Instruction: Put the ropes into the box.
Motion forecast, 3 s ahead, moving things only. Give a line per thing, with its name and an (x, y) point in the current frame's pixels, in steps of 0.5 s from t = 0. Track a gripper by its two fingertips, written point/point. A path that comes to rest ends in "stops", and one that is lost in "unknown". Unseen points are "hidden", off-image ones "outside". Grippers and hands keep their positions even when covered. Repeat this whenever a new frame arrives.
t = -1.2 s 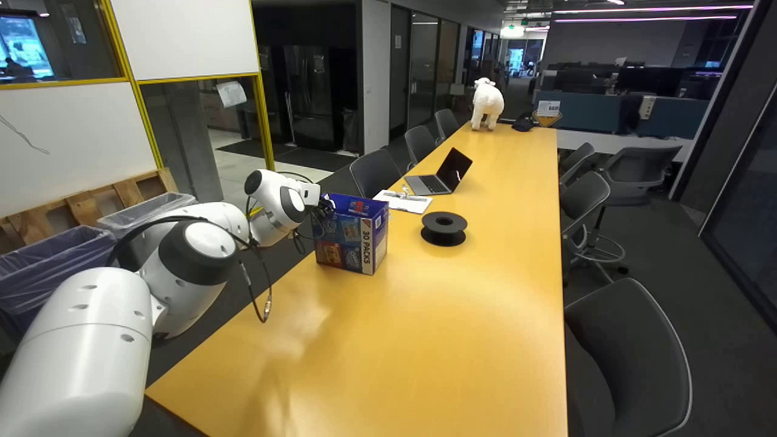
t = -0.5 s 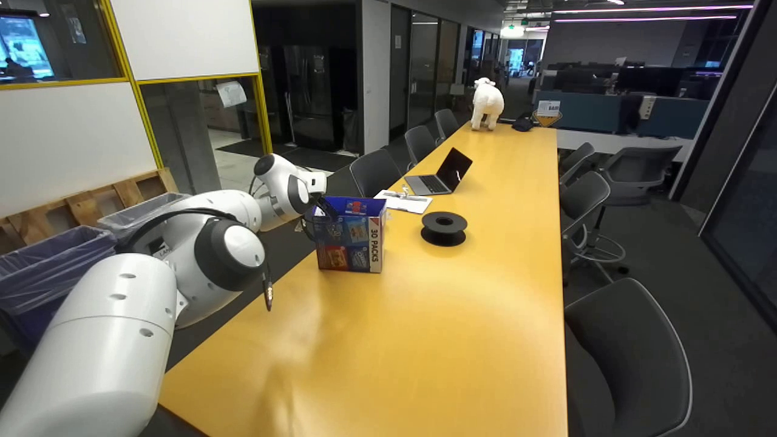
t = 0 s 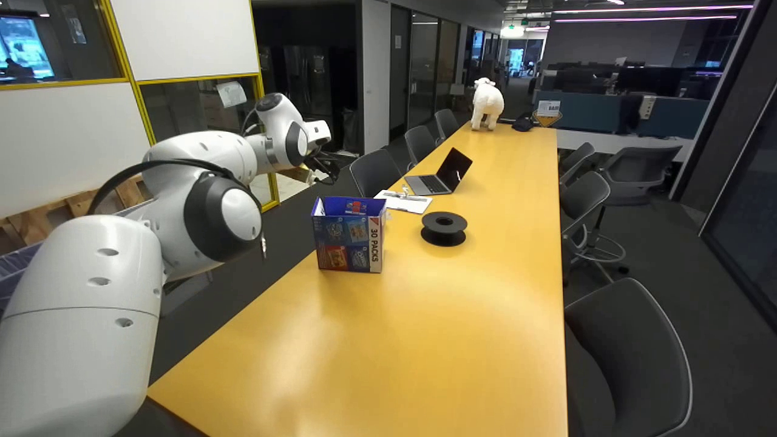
gripper: (337, 178)/(315, 171) (333, 176)/(306, 173) (342, 191)/(308, 190) (382, 215)/(338, 216) (417, 270)/(361, 269) (391, 371)/(323, 371) (318, 405)/(240, 411)

